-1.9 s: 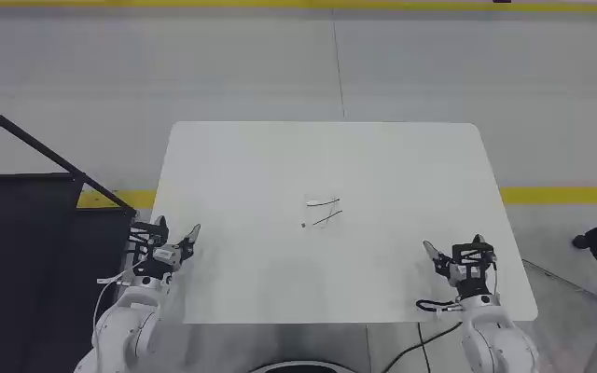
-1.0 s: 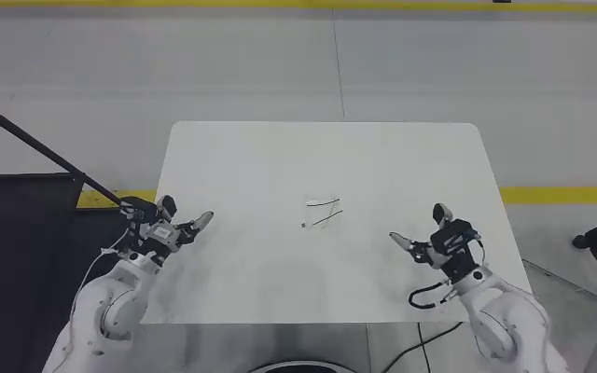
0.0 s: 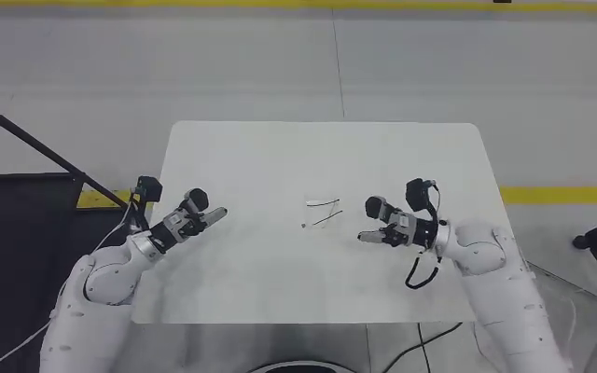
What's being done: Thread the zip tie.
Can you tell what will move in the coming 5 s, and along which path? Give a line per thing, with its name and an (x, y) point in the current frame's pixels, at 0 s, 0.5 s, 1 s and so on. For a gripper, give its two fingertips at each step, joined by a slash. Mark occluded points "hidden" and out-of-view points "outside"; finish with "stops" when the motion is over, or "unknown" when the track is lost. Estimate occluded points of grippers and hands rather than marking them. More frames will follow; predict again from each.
black zip tie: (327, 217) (327, 217) (327, 217) (327, 217) (327, 217) (327, 217) (327, 217) (326, 218) (323, 225) (320, 233) (318, 235)
robot's left gripper: (202, 192)/(225, 212) (206, 194)/(227, 215) (205, 194)/(226, 212) (205, 194)/(226, 212) (205, 194)/(226, 212) (205, 194)/(226, 212) (205, 194)/(226, 212) (205, 194)/(226, 212) (226, 193)/(242, 217) (244, 191)/(260, 212) (264, 199)/(279, 225)
robot's right gripper: (360, 238)/(368, 202) (355, 232)/(361, 203) (355, 210)/(360, 207) (343, 203)/(352, 207) (339, 204)/(347, 208) (337, 207)/(344, 210) (338, 208)/(341, 210) (342, 205)/(342, 205) (346, 211)/(346, 211) (328, 225)/(329, 225) (325, 229)/(325, 228)

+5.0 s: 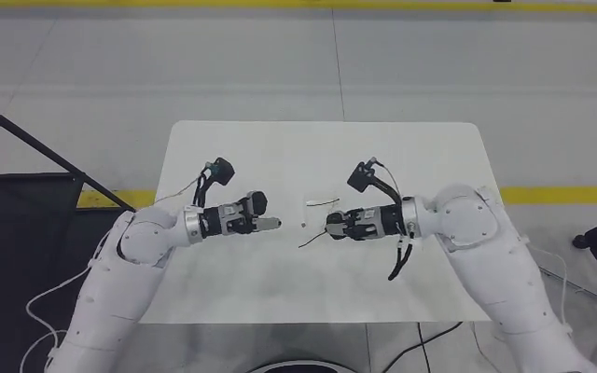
black zip tie: (318, 235) (307, 230) (299, 229) (300, 228) (298, 231) (294, 226) (289, 215) (287, 205) (287, 197) stops
robot's left gripper: (264, 199)/(279, 225) (276, 209)/(285, 239) (287, 218)/(294, 247) (296, 221)/(302, 239) (301, 223)/(305, 238) (303, 227)/(303, 228) (295, 207)/(296, 207) (289, 194)/(289, 195) (290, 183)/(290, 183) stops
robot's right gripper: (325, 229)/(325, 228) (313, 221)/(313, 221) (305, 219)/(305, 218) (303, 220)/(303, 220) (303, 221)/(303, 221) (301, 219)/(302, 219) (312, 228)/(323, 202) (312, 228)/(324, 197) (297, 229)/(307, 204) (286, 215)/(291, 206) (287, 210)/(287, 209)

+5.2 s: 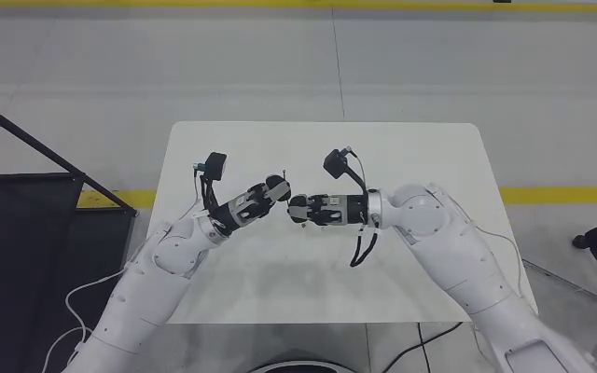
black zip tie: (287, 194) (288, 194) (288, 195) (288, 194) (296, 203) (298, 206) stops
robot's left gripper: (289, 182)/(289, 182) (290, 183)/(290, 183) (291, 183)/(291, 183) (290, 179)/(291, 185) (279, 179)/(279, 204) (281, 189)/(280, 215) (289, 191)/(288, 216) (300, 194)/(299, 207) (299, 191)/(298, 203) stops
robot's right gripper: (287, 210)/(288, 210) (286, 213)/(288, 207) (286, 210)/(287, 210) (286, 210)/(286, 210) (295, 220)/(295, 220) (302, 225)/(302, 225) stops

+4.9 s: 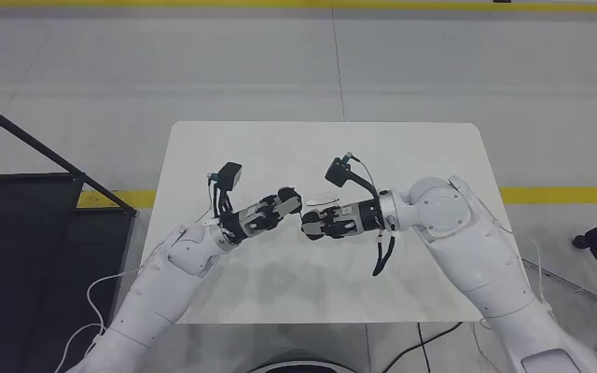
black zip tie: (299, 210) (299, 210) (290, 205) (273, 198) (276, 202) (277, 204) (277, 204) (277, 204) (277, 204) (283, 203) (293, 202)
robot's left gripper: (300, 193)/(299, 200) (300, 197)/(300, 198) (290, 188)/(290, 189) (273, 188)/(273, 188) (277, 192)/(277, 192) (277, 192)/(277, 192) (277, 192)/(277, 192) (277, 192)/(277, 192) (277, 192)/(277, 192) (284, 188)/(284, 188) (293, 193)/(294, 194)
robot's right gripper: (301, 229)/(301, 228) (301, 229)/(301, 229) (304, 225)/(313, 212) (327, 193)/(358, 195) (331, 189)/(355, 193) (330, 194)/(349, 196) (331, 196)/(341, 197) (335, 197)/(335, 197) (340, 187)/(340, 187) (348, 201)/(349, 201) (348, 204)/(348, 204)

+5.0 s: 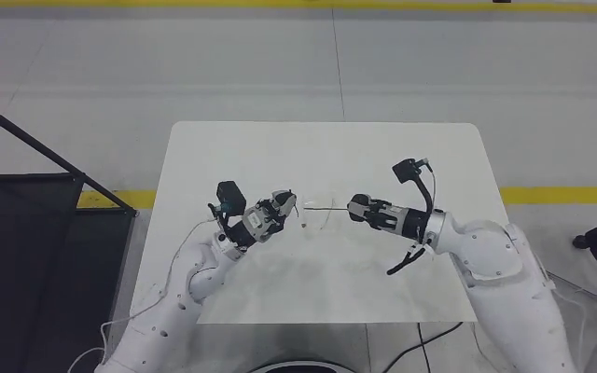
black zip tie: (326, 209) (323, 207) (324, 204) (324, 203) (323, 201) (323, 200) (322, 199) (320, 199) (320, 199) (321, 203) (320, 204)

